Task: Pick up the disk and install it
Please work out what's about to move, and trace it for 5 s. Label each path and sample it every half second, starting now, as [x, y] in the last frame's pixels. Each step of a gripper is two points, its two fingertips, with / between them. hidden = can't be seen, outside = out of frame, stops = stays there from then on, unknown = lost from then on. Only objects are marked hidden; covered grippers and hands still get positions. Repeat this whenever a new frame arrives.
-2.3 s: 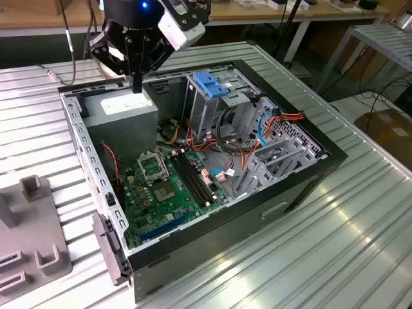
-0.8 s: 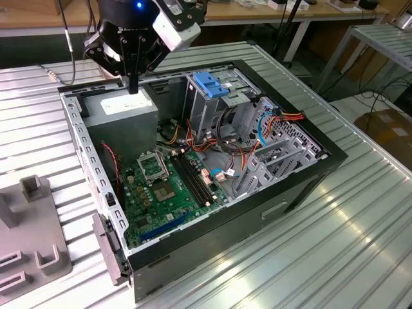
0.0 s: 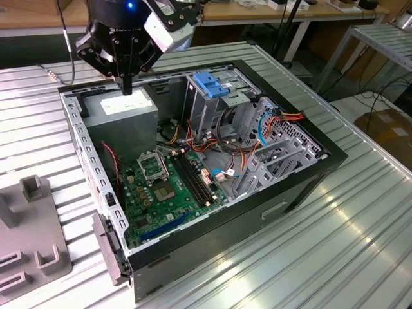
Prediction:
gripper: [129, 94]/[129, 94] [128, 94]/[128, 94] [126, 95]/[126, 95] [124, 95]/[124, 95] [121, 96]/[121, 96] [118, 97]/[118, 97] [116, 97]/[116, 97] [115, 97]/[115, 97] [113, 98]/[113, 98] [110, 98]/[110, 98] [107, 99]/[107, 99]

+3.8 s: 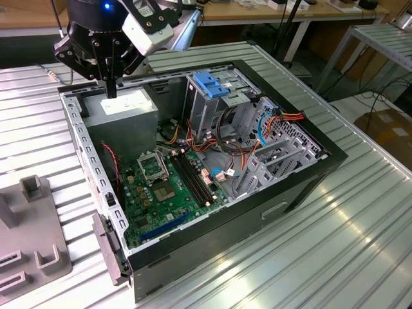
gripper: [114, 98]/[114, 98] [111, 98]/[111, 98] [109, 99]/[108, 99] [104, 100]/[104, 100] [100, 100]/[100, 100] [96, 101]/[96, 101] [92, 102]/[92, 102] [88, 103]/[88, 103] [84, 104]/[84, 104] [79, 105]/[79, 105] [74, 106]/[74, 106]

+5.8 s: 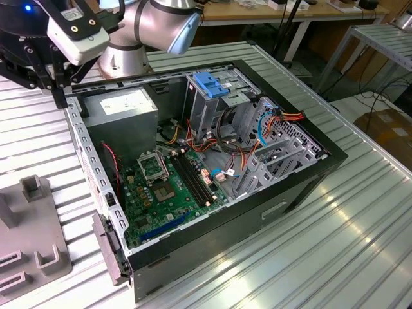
gripper: [66, 108]/[66, 108] [61, 109]/[60, 109] [56, 110]/[56, 110] [50, 111]/[50, 111] [45, 112]/[45, 112] [41, 113]/[41, 113] [35, 114]/[35, 114] [30, 115]/[30, 115] [25, 116]/[25, 116] [19, 118]/[19, 118] [14, 119]/[14, 119]

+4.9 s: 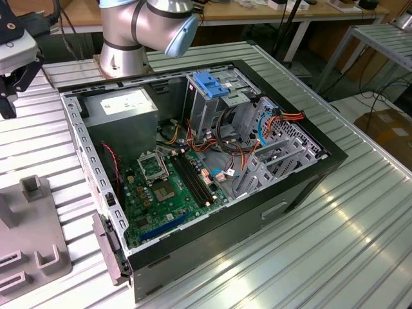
gripper: [15, 118]/[15, 119] [9, 120]/[9, 120] [3, 121]/[3, 121] outside outside outside outside outside outside outside outside

